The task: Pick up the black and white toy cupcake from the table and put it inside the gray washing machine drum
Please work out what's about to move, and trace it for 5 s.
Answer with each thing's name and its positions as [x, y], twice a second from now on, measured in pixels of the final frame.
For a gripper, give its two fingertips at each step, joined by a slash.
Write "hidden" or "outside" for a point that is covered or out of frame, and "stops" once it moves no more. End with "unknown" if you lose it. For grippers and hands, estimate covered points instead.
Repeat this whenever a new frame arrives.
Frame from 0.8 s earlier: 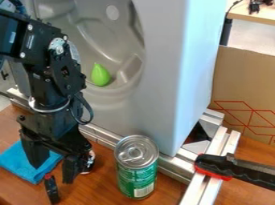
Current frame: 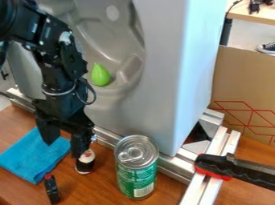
black and white toy cupcake: [85, 162] [85, 162] [85, 162] [85, 162] [85, 162] [75, 142] [65, 108] [58, 63] [61, 50] [66, 52] [73, 57]
black robot gripper: [49, 144]/[76, 157] [57, 151]/[84, 165] [61, 156]/[86, 167] [63, 160]/[88, 169] [67, 162]/[92, 169] [61, 143]/[81, 150] [54, 111]/[70, 117] [47, 66]/[63, 72] [50, 55]/[65, 59] [56, 56]/[70, 60] [63, 61]/[77, 65]

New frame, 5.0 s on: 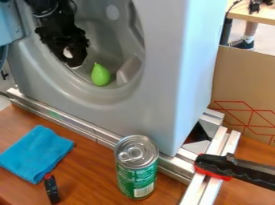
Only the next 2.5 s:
black and white toy cupcake: [73, 57] [73, 57] [76, 61] [79, 64] [88, 66] [97, 67]
black robot gripper: [63, 61]/[77, 65] [64, 61]/[78, 64] [62, 61]/[82, 62] [61, 62]/[83, 61] [37, 61]/[60, 60] [13, 59]/[38, 58]

